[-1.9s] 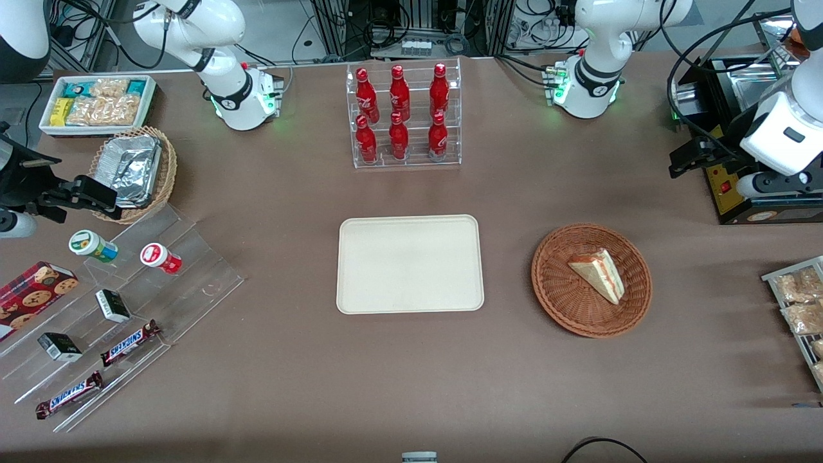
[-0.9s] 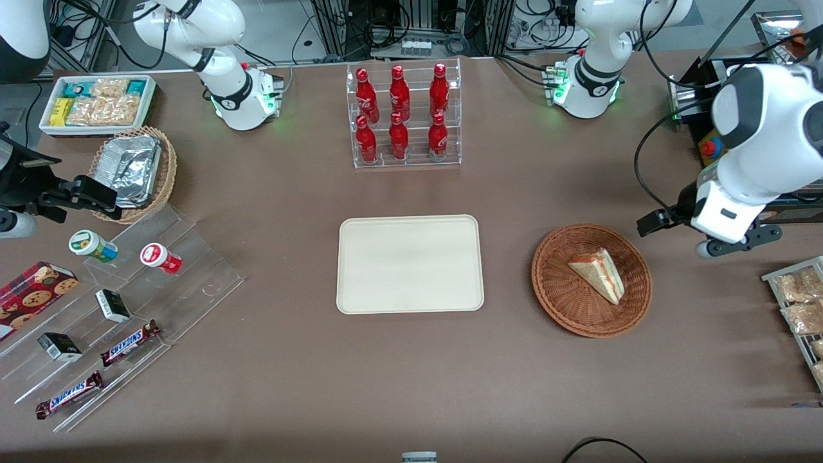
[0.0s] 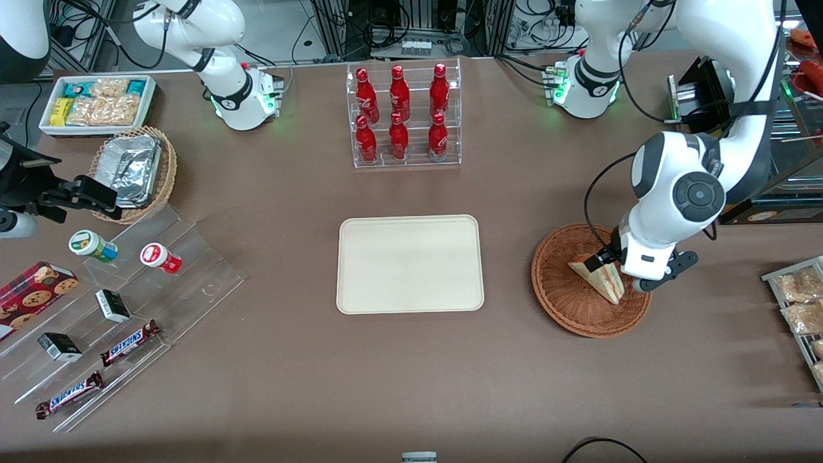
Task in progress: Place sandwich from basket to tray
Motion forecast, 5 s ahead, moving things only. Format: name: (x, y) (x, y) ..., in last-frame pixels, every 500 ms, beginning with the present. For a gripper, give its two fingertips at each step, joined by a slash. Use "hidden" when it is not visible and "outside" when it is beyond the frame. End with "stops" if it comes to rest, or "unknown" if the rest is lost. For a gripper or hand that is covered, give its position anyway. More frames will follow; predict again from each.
triangular sandwich: (599, 275) (599, 275) (599, 275) (599, 275) (599, 275) (601, 271) (590, 265) (557, 258) (518, 257) (472, 258) hidden
gripper: (593, 265)/(625, 245) (593, 272)/(623, 252) (587, 277)/(615, 257) (587, 274)/(604, 262) (592, 271)/(599, 265) (604, 261)/(608, 257) (589, 252)/(595, 249) (554, 242)/(560, 241) (515, 235)/(521, 235) (475, 236)/(481, 237) (451, 243)/(457, 244)

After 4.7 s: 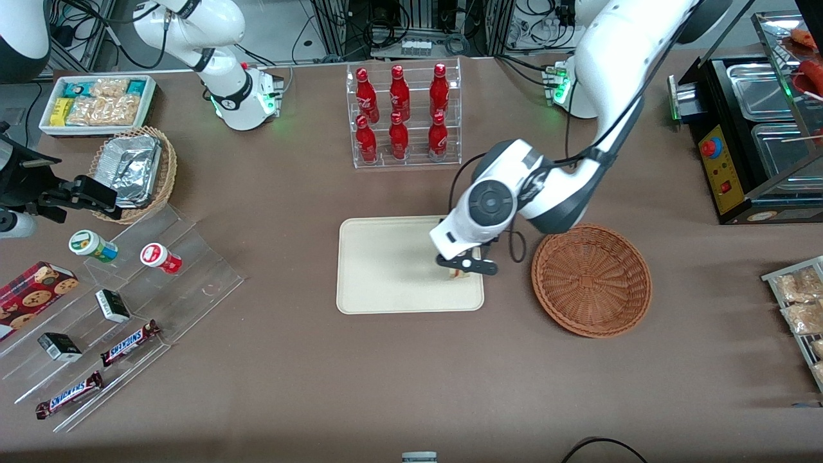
triangular sandwich: (457, 258) hidden (440, 266) stops
gripper: (462, 236)/(468, 237) (448, 246)/(453, 247) (443, 253)/(449, 254) (441, 259)/(448, 259) (427, 256)/(457, 259) (424, 260)/(459, 263) (439, 264)/(478, 265) (485, 272)/(527, 267) (558, 271)/(604, 264) (623, 252)/(672, 246) (665, 225)/(717, 220)

